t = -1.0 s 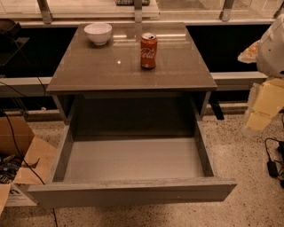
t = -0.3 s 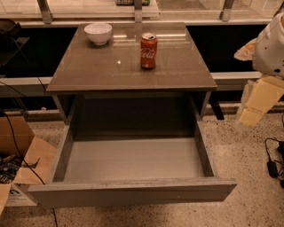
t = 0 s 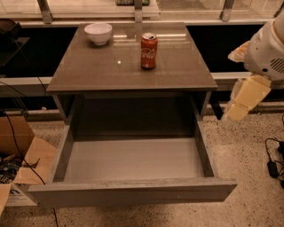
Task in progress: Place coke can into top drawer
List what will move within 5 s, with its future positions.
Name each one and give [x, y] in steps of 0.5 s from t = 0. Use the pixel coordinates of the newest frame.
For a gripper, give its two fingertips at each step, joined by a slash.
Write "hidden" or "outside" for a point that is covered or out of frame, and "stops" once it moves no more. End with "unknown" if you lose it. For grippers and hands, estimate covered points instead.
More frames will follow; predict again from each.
red coke can: [149, 51] [149, 51] [149, 51] [149, 51] [149, 51] [148, 51] [145, 49] [143, 49] [143, 49] [141, 49] [138, 49]
robot gripper with yellow fingers: [227, 121]/[230, 57] [210, 108]/[217, 53] [201, 104]/[210, 53] [191, 101]/[202, 51] [171, 90]/[185, 45] [155, 80]/[169, 40] [146, 73]/[157, 39] [140, 66]/[148, 38] [138, 61]/[145, 36] [132, 60]/[141, 37] [127, 59]/[138, 37]

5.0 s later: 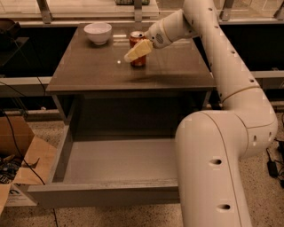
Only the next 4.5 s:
red coke can: [138, 49] [131, 52] [127, 52] [133, 46] [139, 66] [145, 98] [141, 128] [136, 146] stops
robot gripper with yellow fingers: [127, 59]/[138, 37] [125, 55]/[129, 43] [122, 53]/[126, 43] [128, 50]/[132, 33] [135, 72]/[138, 50] [142, 107]/[143, 81] [138, 136]/[140, 111] [132, 152]/[135, 131] [132, 149]/[135, 131] [131, 149]/[137, 128]

